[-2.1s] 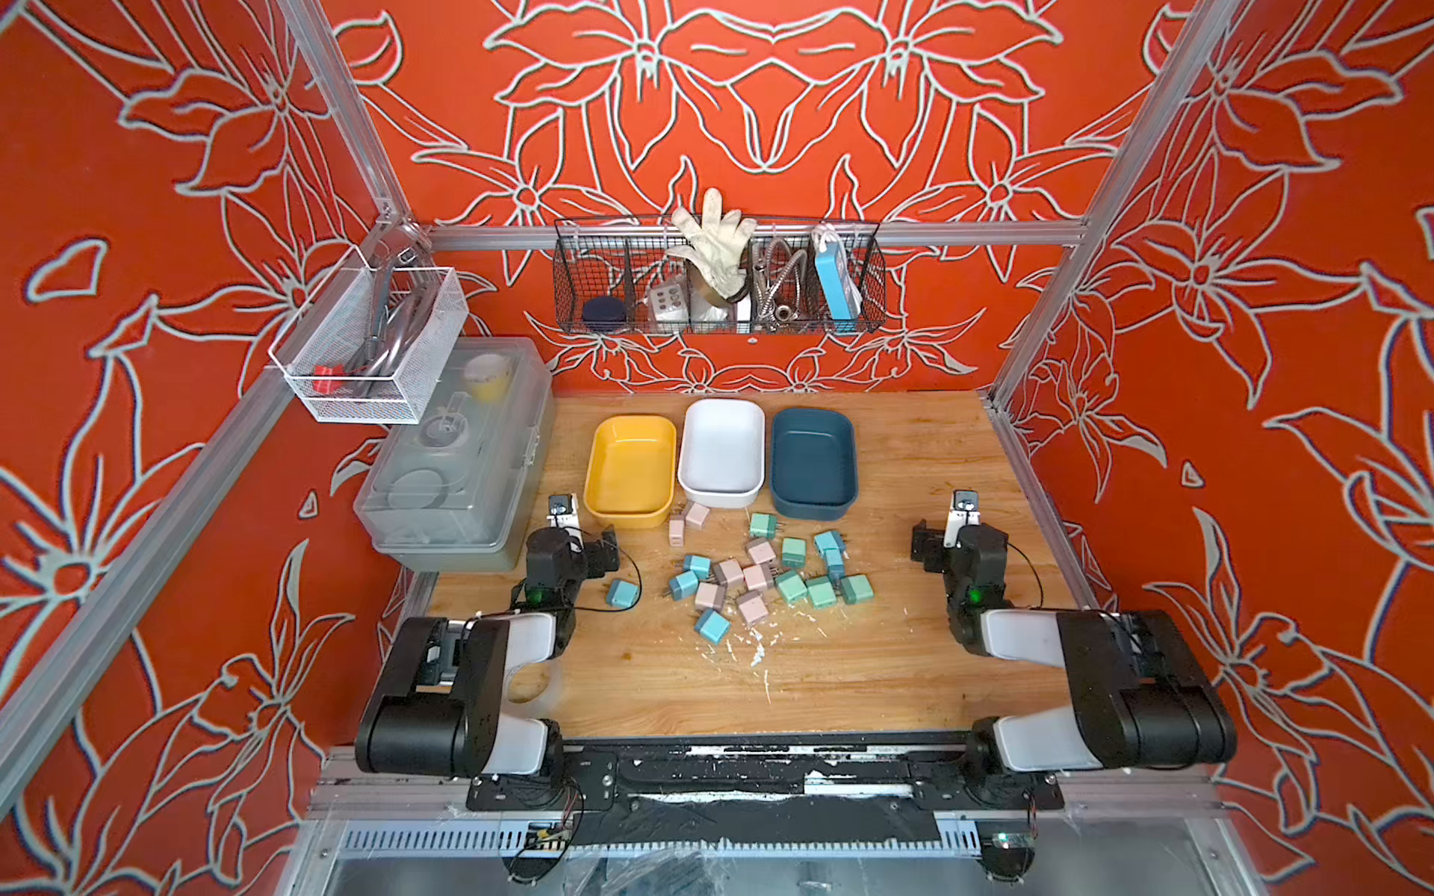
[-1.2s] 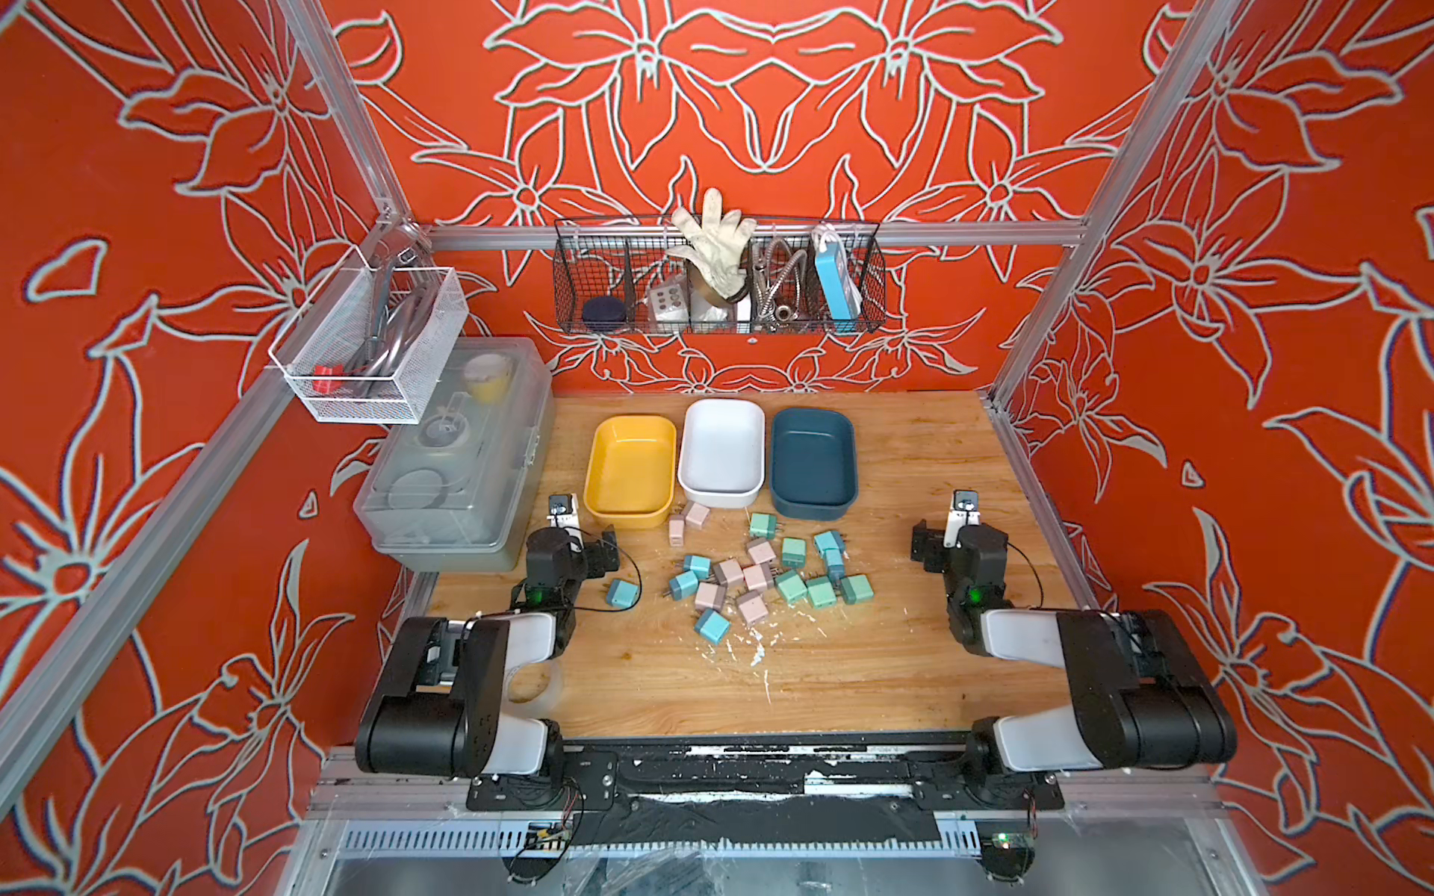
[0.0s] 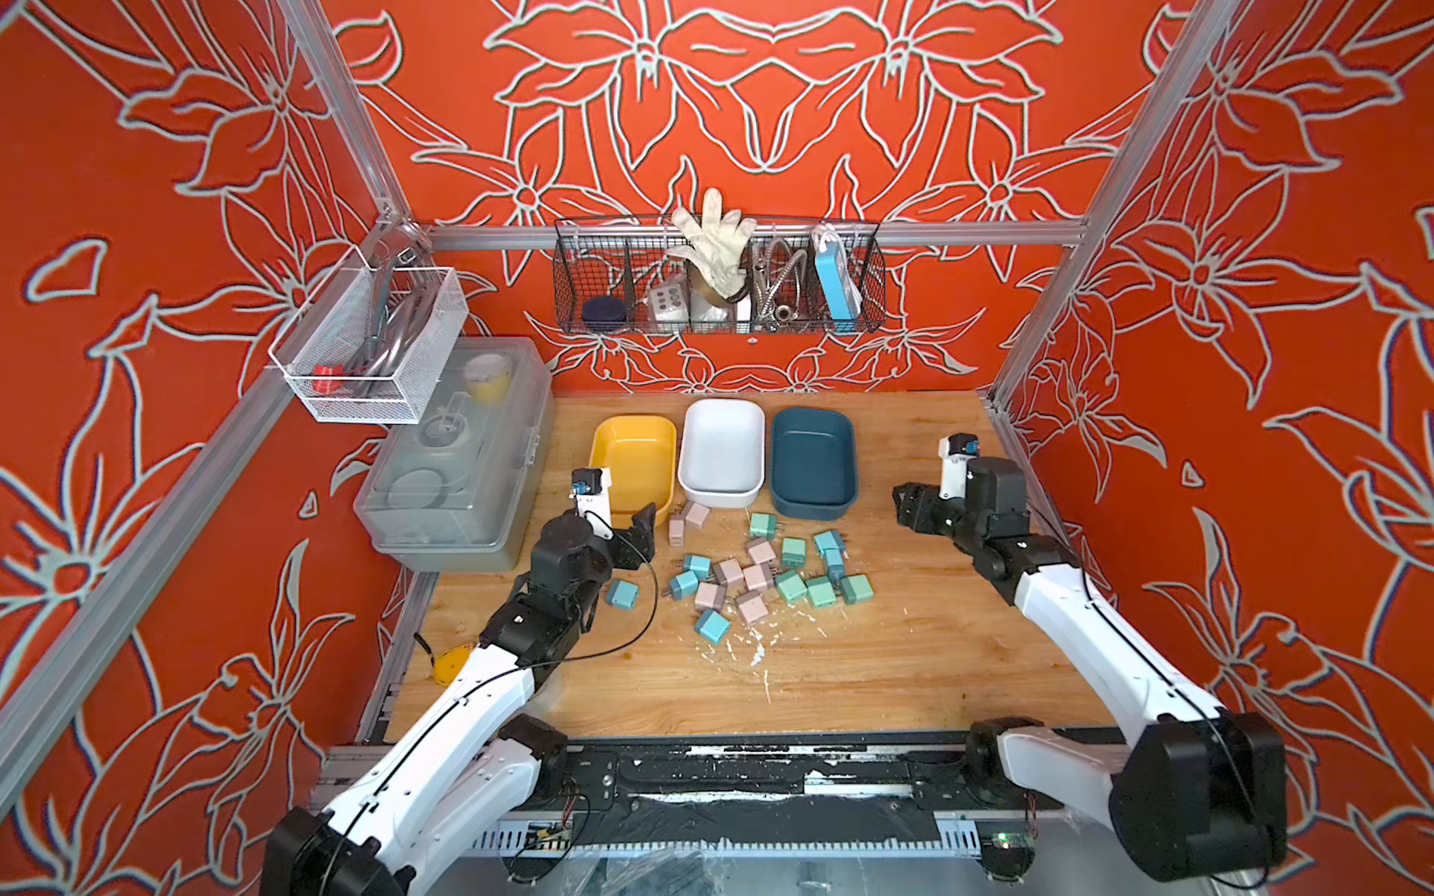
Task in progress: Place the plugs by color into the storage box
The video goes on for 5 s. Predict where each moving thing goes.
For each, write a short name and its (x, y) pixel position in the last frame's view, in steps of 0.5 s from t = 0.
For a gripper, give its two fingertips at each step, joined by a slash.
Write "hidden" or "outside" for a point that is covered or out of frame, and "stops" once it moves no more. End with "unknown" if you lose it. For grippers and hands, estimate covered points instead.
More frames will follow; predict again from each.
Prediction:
green plug: (856, 589) hidden hidden hidden hidden hidden hidden hidden hidden hidden (798, 470)
robot's left gripper: (606, 503)/(653, 507) (687, 561)/(725, 587) (676, 605)/(706, 644) (691, 584)/(721, 622) (727, 558)/(754, 594) (726, 566)/(752, 601) (722, 569)/(748, 605) (712, 566)/(739, 605) (704, 569)/(730, 609) stops
robot's right gripper: (894, 491)/(934, 495) (862, 540)/(897, 540) (835, 580)/(869, 576) (842, 583)/(876, 579) (842, 588)/(868, 584) (848, 589)/(875, 585) (849, 578)/(877, 575) (821, 519)/(847, 517) (784, 463)/(808, 462) stops

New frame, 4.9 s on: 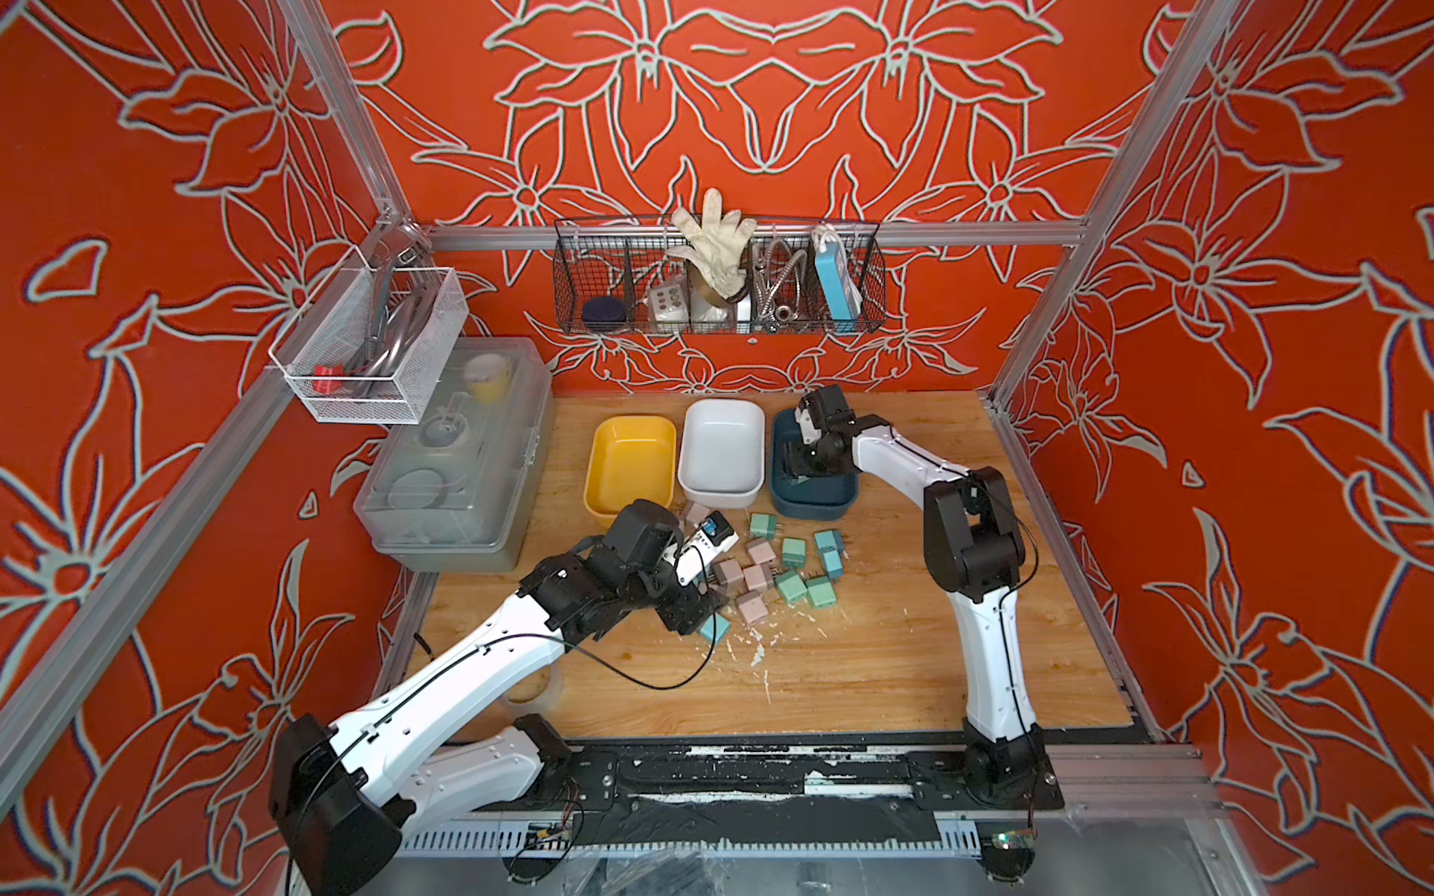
robot's left gripper: (698, 563)/(725, 601) (696, 560)/(723, 596) (700, 549)/(728, 581) (725, 539)/(755, 566) (785, 567)/(812, 594) (813, 589)/(831, 622) (820, 580)/(838, 613) (815, 581)/(831, 612) (815, 583)/(830, 610) (809, 586)/(826, 613) (793, 545)/(814, 567)
robot's right gripper: (784, 466)/(811, 465) (789, 461)/(816, 461) (798, 487)/(825, 487) (818, 521)/(846, 518) (841, 521)/(868, 519) (851, 514)/(878, 513) stops

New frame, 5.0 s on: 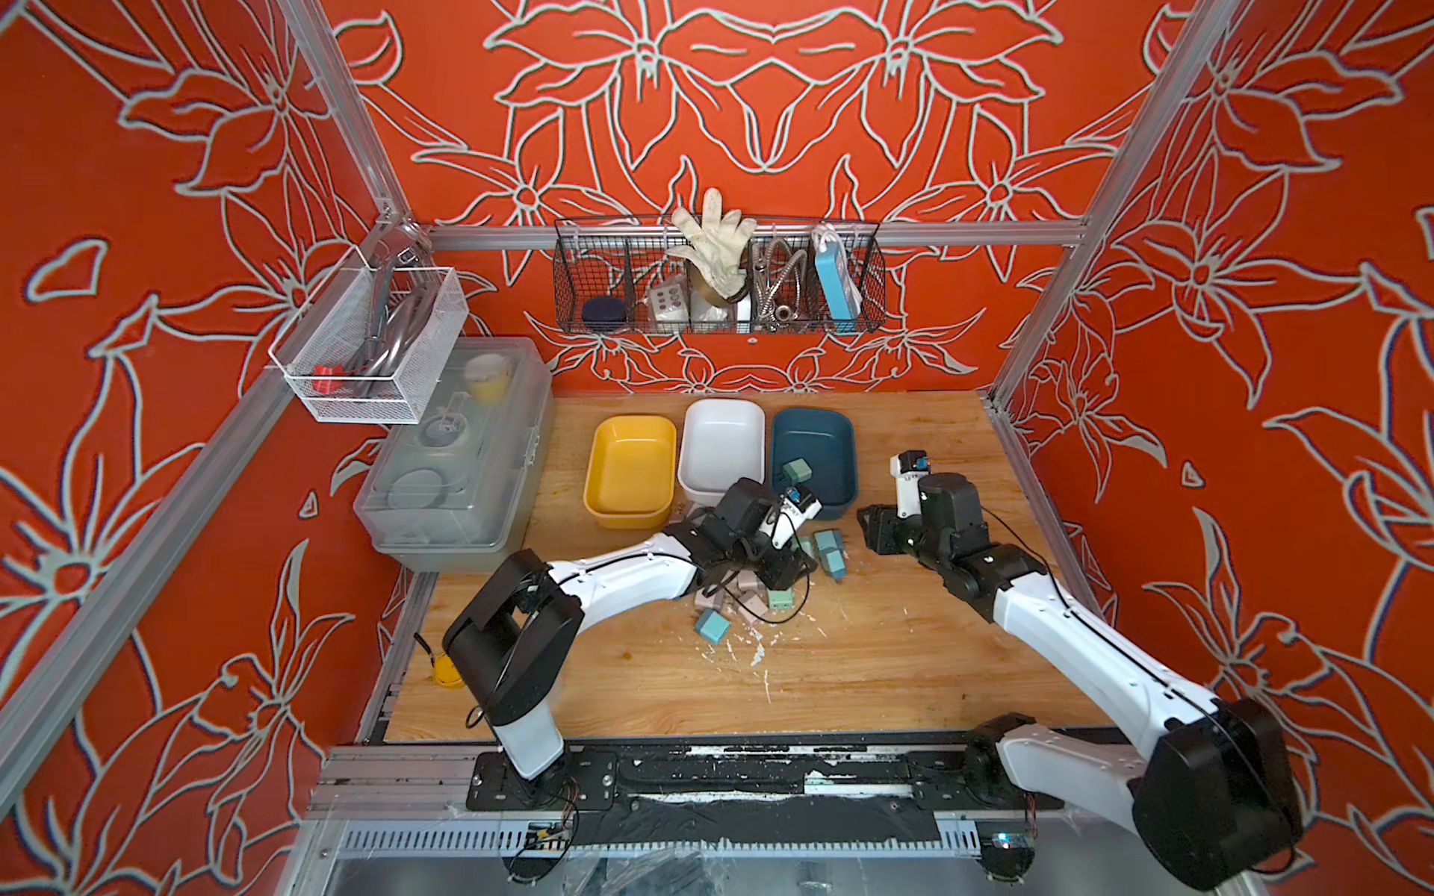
robot's left gripper: (793, 545)/(814, 567) (783, 519)/(806, 534) (802, 490)/(825, 504) (809, 474)/(832, 485) (814, 474)/(836, 484) (809, 478)/(836, 489) (807, 477)/(831, 487) (768, 469)/(795, 480) (700, 506)/(734, 518) (675, 560)/(708, 577) (663, 586)/(695, 608)
robot's right gripper: (860, 512)/(889, 512) (850, 513)/(878, 512) (850, 515)/(878, 514) (853, 517)/(882, 517) (854, 519)/(882, 519) (853, 521)/(881, 521) (851, 521)/(880, 521) (841, 525)/(865, 523) (805, 531)/(827, 525) (787, 546)/(809, 537) (813, 552)/(844, 544)

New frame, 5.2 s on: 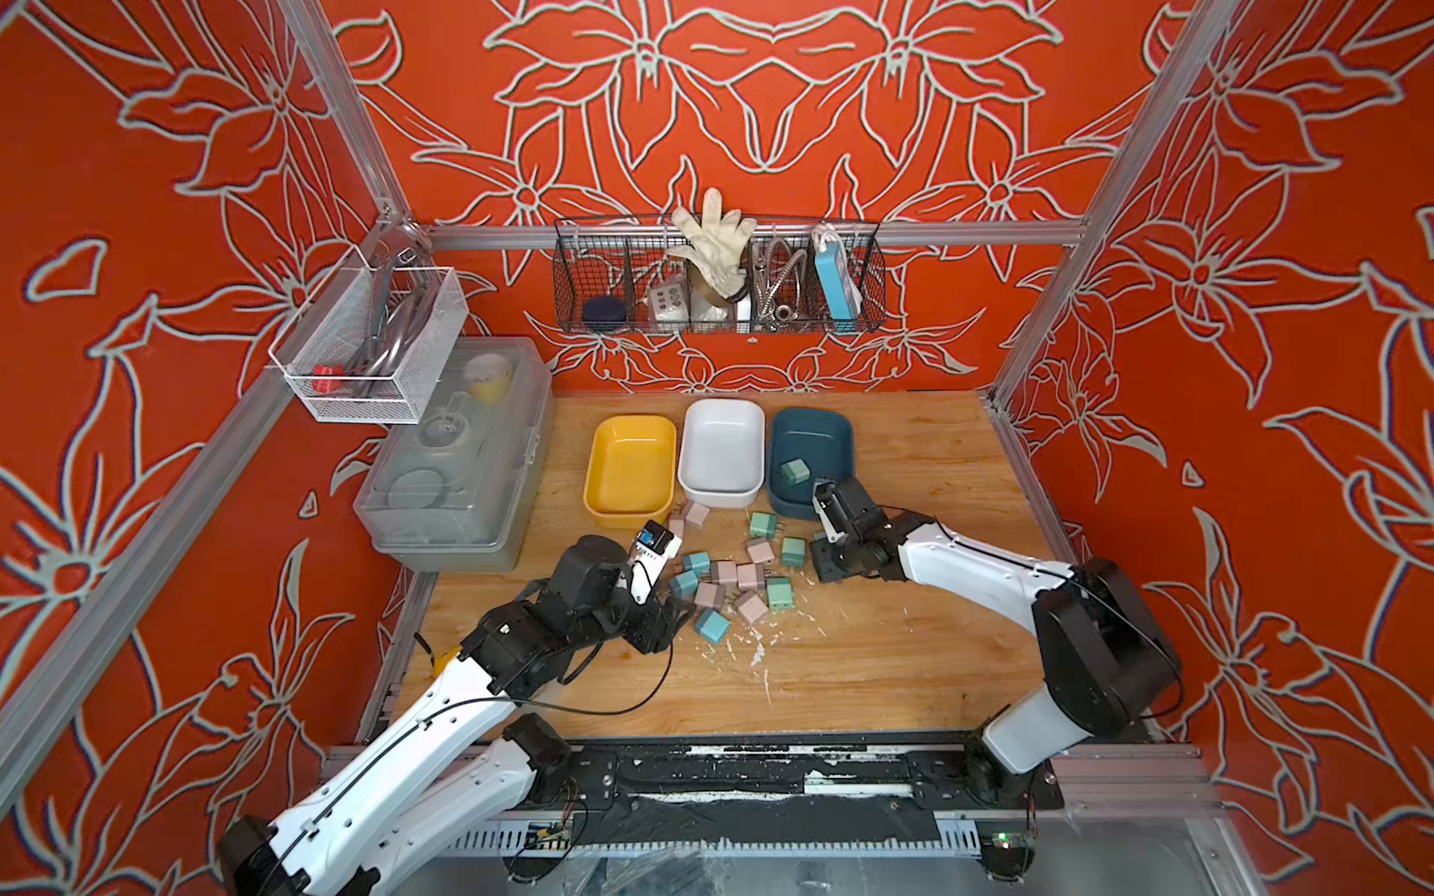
robot's left gripper: (663, 586)/(694, 609) (660, 588)/(692, 611) (661, 589)/(692, 613) (661, 589)/(693, 613) (661, 589)/(693, 613) (666, 585)/(698, 607) (689, 542)/(722, 566) (706, 541)/(738, 563) (701, 539)/(733, 560) (684, 522)/(718, 536) (679, 495)/(715, 502)
robot's right gripper: (815, 562)/(843, 554) (809, 548)/(836, 541) (818, 562)/(845, 554) (821, 566)/(855, 557) (824, 572)/(855, 564) (832, 568)/(853, 563) (833, 538)/(864, 535) (825, 565)/(850, 564) (832, 571)/(847, 569) (819, 535)/(833, 533) (758, 465)/(770, 464)

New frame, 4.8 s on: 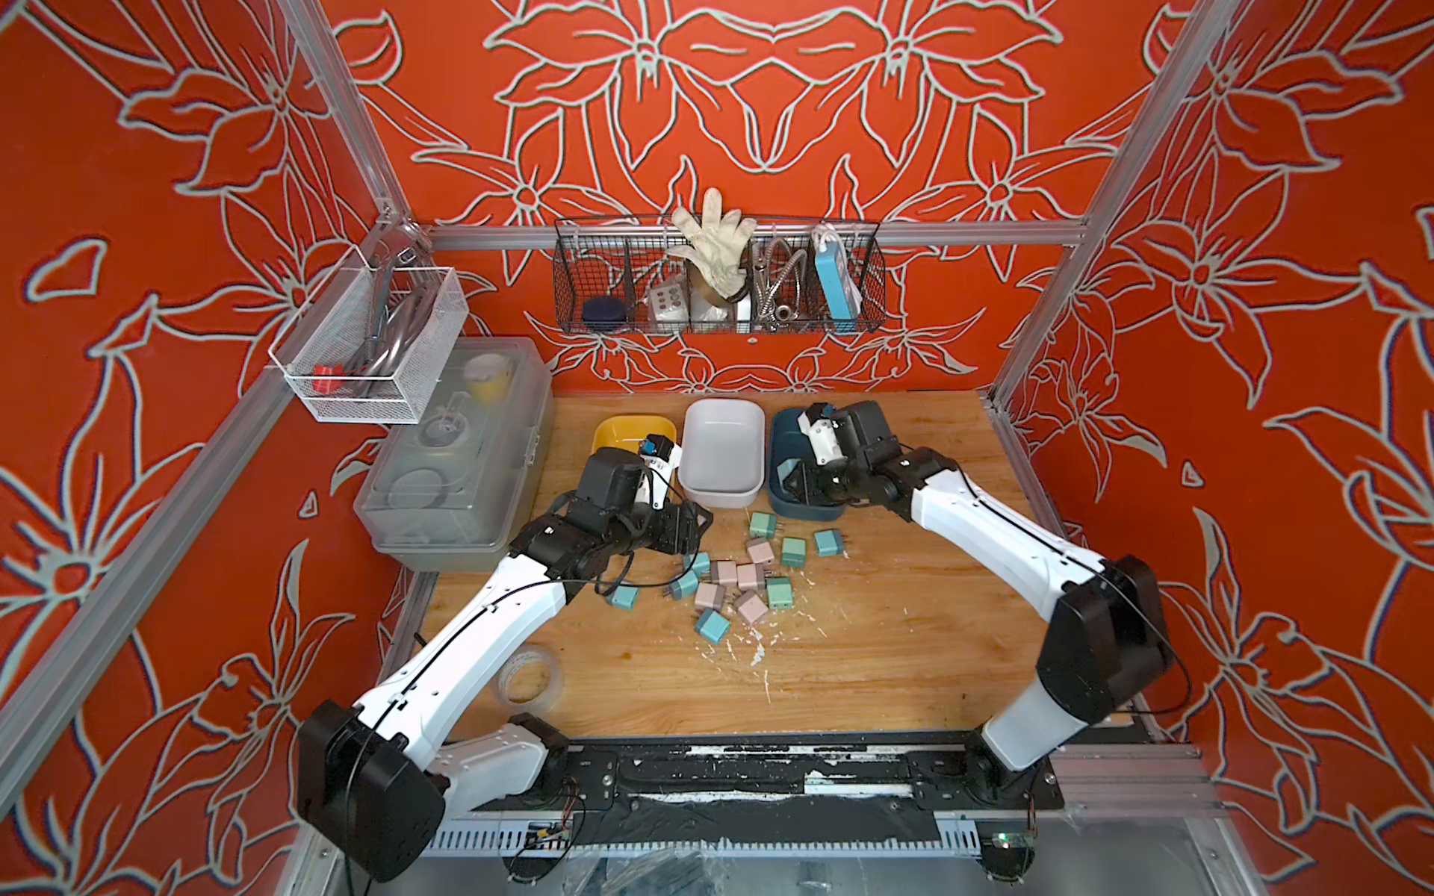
robot's left gripper: (676, 511)/(711, 519) (667, 485)/(703, 488) (659, 490)/(693, 491) (658, 496)/(692, 496) (657, 494)/(691, 495) (657, 495)/(691, 495) (688, 508)/(721, 511) (696, 520)/(729, 527) (694, 526)/(727, 535) stops
robot's right gripper: (785, 485)/(799, 484) (730, 460)/(742, 459) (713, 454)/(725, 452) (712, 464)/(728, 461) (710, 457)/(727, 453) (725, 458)/(743, 453) (796, 507)/(821, 499) (830, 518)/(859, 513) (821, 535)/(849, 529) (821, 536)/(847, 530) (816, 550)/(842, 543)

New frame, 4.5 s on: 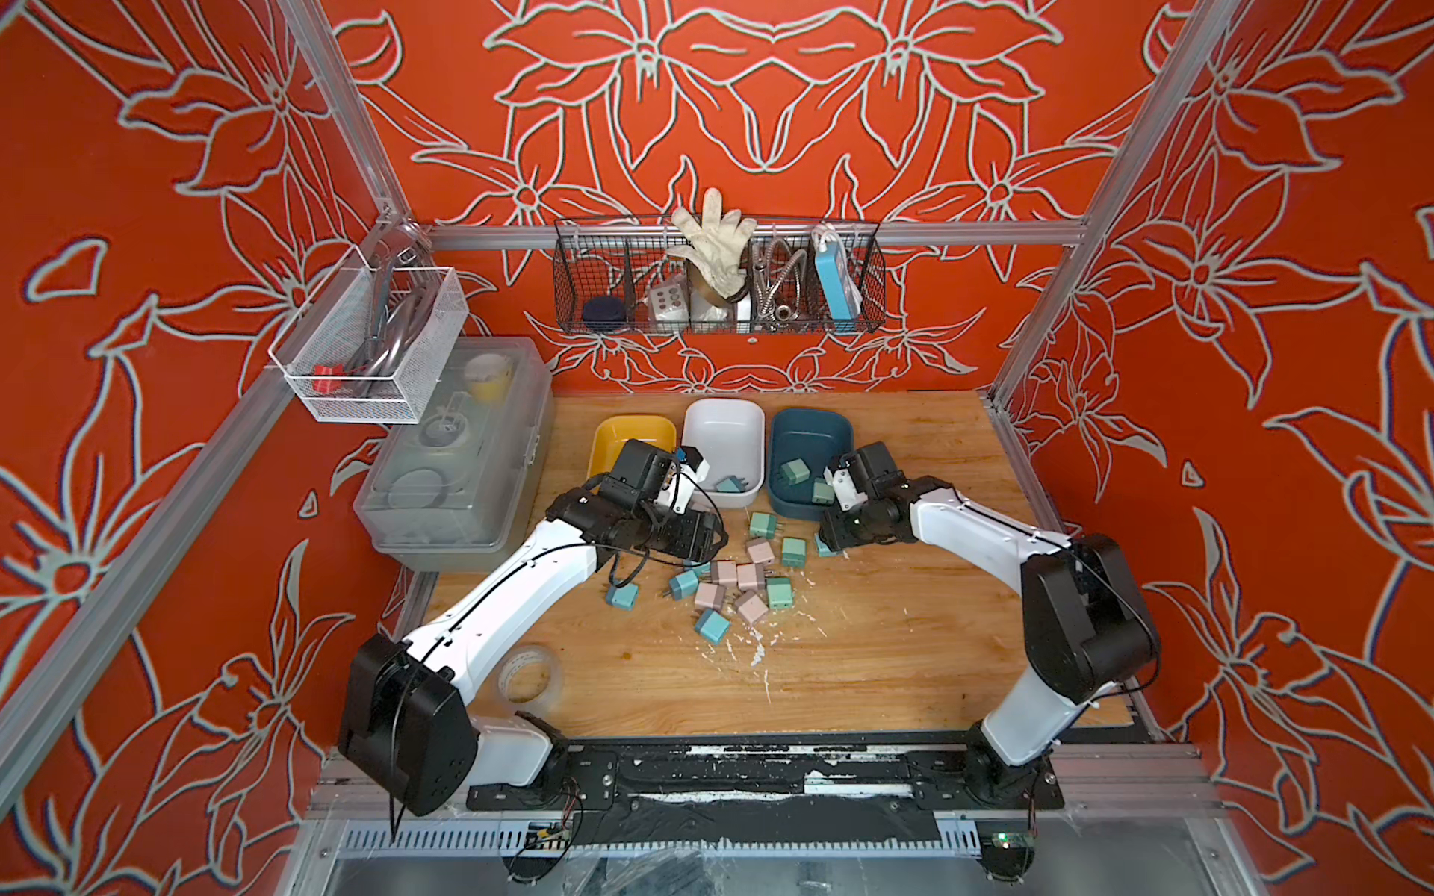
robot's right gripper: (821, 536)/(847, 530) (816, 550)/(842, 543) (816, 552)/(842, 545) (818, 551)/(842, 544) (818, 545)/(843, 538) (820, 536)/(845, 528) (802, 516)/(827, 509) (752, 478)/(775, 472) (724, 468)/(746, 461) (715, 469)/(735, 461) (716, 476)/(738, 467)

